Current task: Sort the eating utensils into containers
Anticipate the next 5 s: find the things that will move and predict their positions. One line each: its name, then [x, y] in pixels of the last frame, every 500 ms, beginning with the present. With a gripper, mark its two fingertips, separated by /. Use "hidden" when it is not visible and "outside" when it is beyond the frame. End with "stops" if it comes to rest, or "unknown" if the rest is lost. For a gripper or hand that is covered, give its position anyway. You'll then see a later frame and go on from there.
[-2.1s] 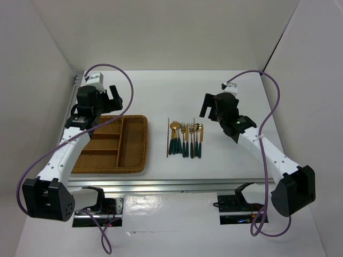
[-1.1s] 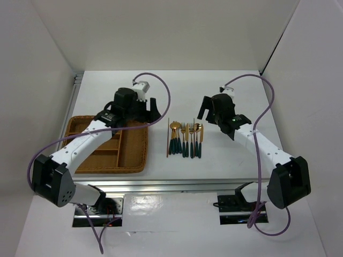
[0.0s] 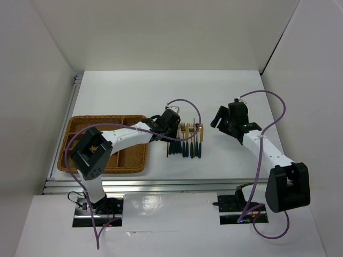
gold knife with green handle: [171, 139] [171, 139] [171, 139] [172, 138] [171, 135] [164, 129] [161, 144] [161, 144] [161, 144] [161, 143] [160, 135]
robot's left gripper: [168, 137]/[174, 139] [168, 141]/[173, 142] [168, 141]/[172, 142] [169, 141]/[173, 142] [169, 141]/[171, 141] [165, 124]/[166, 124] [150, 123]/[158, 122] [158, 138]/[165, 140] [155, 147]/[162, 149] [156, 148]/[160, 149] [158, 147]/[160, 147]

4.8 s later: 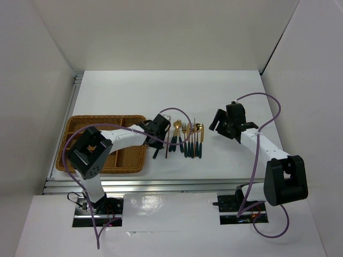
gold knife with green handle: [160, 142] [160, 122] [125, 122] [103, 123] [99, 127] [99, 124] [99, 129] stops
robot's left gripper: [158, 146]/[160, 147] [158, 128]/[160, 128] [122, 127]/[124, 126] [105, 125]/[106, 123] [103, 129]/[104, 127] [104, 126]/[104, 123] [102, 125]/[105, 112] [146, 115]/[157, 113] [171, 136]/[179, 138] [184, 141]/[191, 143] [187, 144]/[193, 145]

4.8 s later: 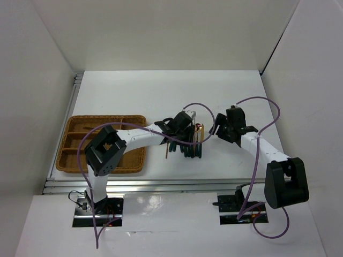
gold knife with green handle: [188, 140] [188, 140] [188, 140] [187, 139] [186, 139] [171, 128] [134, 116] [99, 122] [97, 126] [102, 129] [102, 129]
robot's left gripper: [187, 143]/[193, 145] [187, 144]/[192, 145] [186, 143]/[190, 144] [183, 142]/[188, 143] [184, 143]/[187, 143] [180, 131]/[182, 131] [131, 117]/[133, 116] [98, 126]/[98, 123] [100, 125]/[100, 123] [100, 132]/[100, 119] [135, 105]/[144, 99]

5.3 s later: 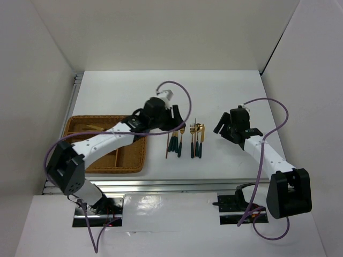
gold knife with green handle: [201, 141] [201, 141] [201, 141] [201, 141] [203, 141] [200, 137] [184, 124] [136, 119] [104, 126] [96, 125] [99, 125]
robot's left gripper: [175, 124]/[185, 124] [198, 141]/[205, 143] [200, 146]/[207, 148] [199, 145]/[205, 147] [201, 145]/[205, 146] [201, 145]/[203, 145] [187, 134]/[189, 134] [138, 123]/[140, 121] [104, 130]/[105, 128] [97, 127]/[97, 125] [99, 127]/[100, 123]
robot's right gripper: [215, 130]/[226, 136] [220, 133]/[231, 140] [221, 134]/[232, 141] [221, 134]/[232, 141] [221, 134]/[232, 141] [221, 134]/[232, 141] [222, 133]/[234, 141] [219, 134]/[231, 142] [217, 134]/[228, 141] stops

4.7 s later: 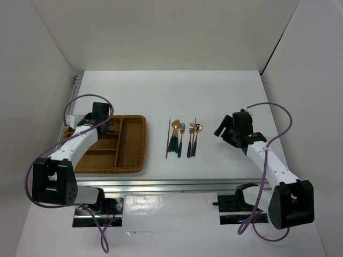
gold knife with green handle: [95, 124] [102, 126] stops
gold spoon with green handle: [173, 137] [173, 137] [173, 137] [173, 137] [173, 137] [173, 137] [173, 137] [173, 136] [171, 136] [149, 127] [119, 130]
robot's left gripper: [98, 124]/[99, 122] [100, 130]/[100, 120] [114, 114]/[121, 104] [163, 127]/[171, 126] [171, 137]/[176, 137] [171, 136]/[175, 136] [170, 137]/[174, 137] [171, 136]/[177, 136] [171, 136]/[173, 136] [155, 123]/[156, 123] [112, 128]/[112, 127]
robot's right gripper: [215, 132]/[227, 140] [215, 133]/[227, 140] [212, 133]/[223, 140] [210, 135]/[221, 141] [210, 135]/[221, 142] [210, 135]/[221, 142] [210, 137]/[222, 144] stops

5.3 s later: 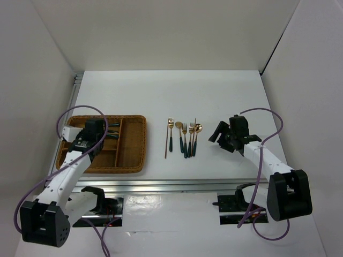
gold spoon with green handle: [99, 135] [98, 142] [99, 147] [99, 147] hidden [99, 147] stops
gold spoon with green handle: [180, 137] [180, 137] [180, 137] [180, 137] [180, 137] [180, 137] [180, 137] [175, 135] [139, 121] [108, 133] [102, 141]
robot's left gripper: [98, 134]/[99, 132] [94, 142]/[94, 138] [97, 136]/[99, 127] [155, 117]/[163, 114] [170, 135]/[176, 134] [176, 137]/[181, 136] [180, 136]/[182, 135] [178, 134]/[179, 134] [142, 116]/[142, 115] [99, 133]/[99, 132] [94, 144]/[95, 139]

